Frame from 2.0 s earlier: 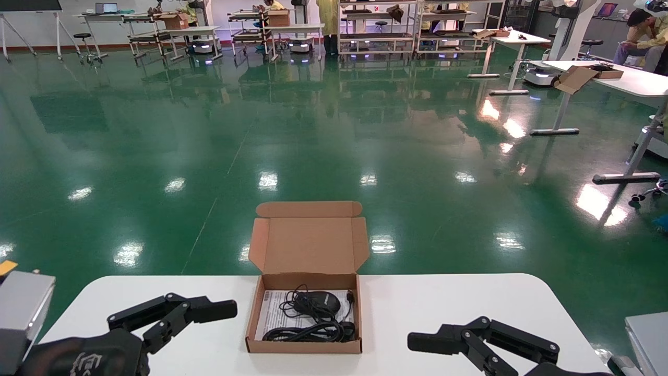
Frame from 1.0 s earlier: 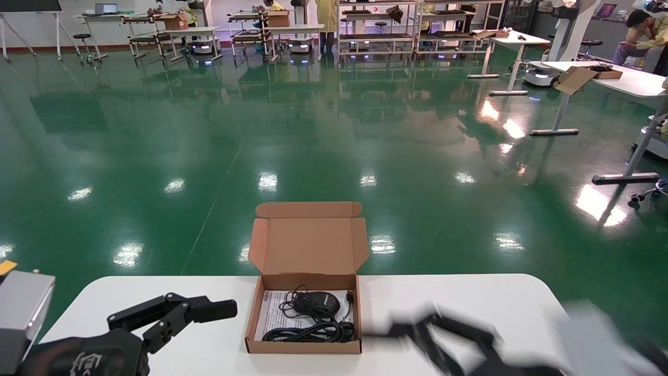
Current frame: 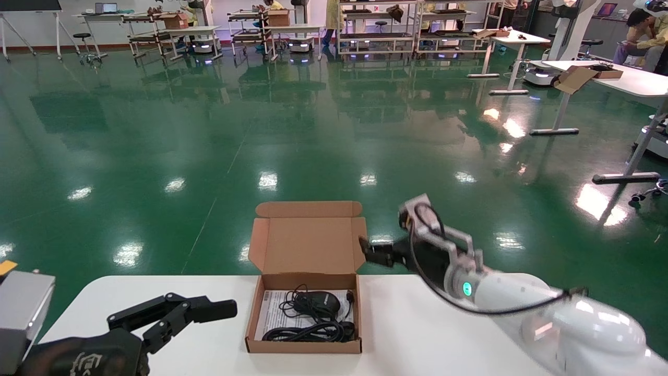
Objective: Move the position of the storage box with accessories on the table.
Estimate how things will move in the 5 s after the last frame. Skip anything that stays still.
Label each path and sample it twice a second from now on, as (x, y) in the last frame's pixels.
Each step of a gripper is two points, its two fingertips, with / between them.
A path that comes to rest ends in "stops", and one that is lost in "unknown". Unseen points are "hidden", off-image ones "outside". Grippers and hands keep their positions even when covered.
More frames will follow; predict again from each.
open cardboard box with accessories: (307, 278) (307, 278) (307, 278) (307, 278) (307, 279) (310, 280) (304, 284) (327, 234) (401, 149) (482, 142) (507, 215)
robot's right gripper: (361, 249)/(391, 233) (362, 289)/(393, 276) (352, 307)/(384, 294) (351, 310)/(382, 299) (355, 314)/(379, 306) (359, 317)/(370, 314) (364, 304)/(367, 303) (388, 245)/(390, 244) (467, 164)/(469, 164) (553, 171)/(555, 171) (582, 244)/(584, 243)

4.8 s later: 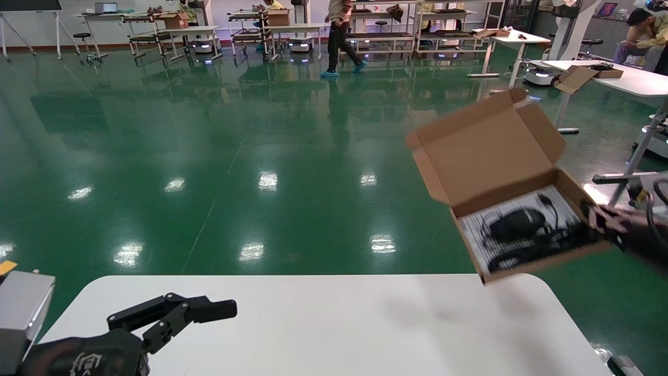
open cardboard box with accessories: (506, 186) (508, 259) (511, 270) (513, 281) (521, 292) (518, 289) (522, 294) stops
robot's right gripper: (576, 214)/(578, 214) (580, 275)/(583, 275) (583, 304)/(585, 304) (584, 316)/(586, 316) (590, 327)/(592, 326) (592, 321)/(595, 321) (589, 307)/(601, 306) (588, 246)/(619, 244) (597, 149)/(642, 152) (583, 102)/(619, 108) (543, 115)/(574, 116)

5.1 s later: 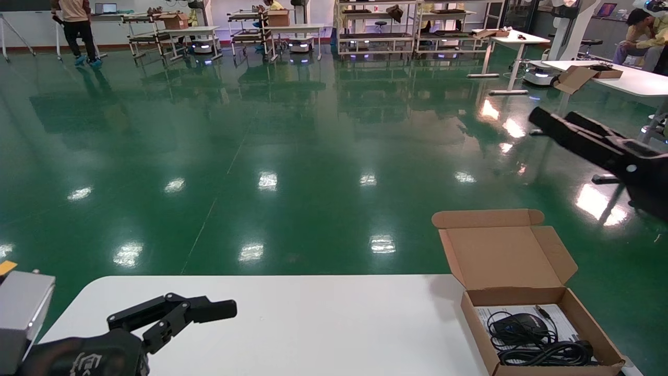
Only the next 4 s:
robot's right gripper: (531, 120)/(561, 119) (481, 163)/(504, 148) (441, 258)/(456, 213) outside/(423, 338) outside outside outside/(420, 375) stops

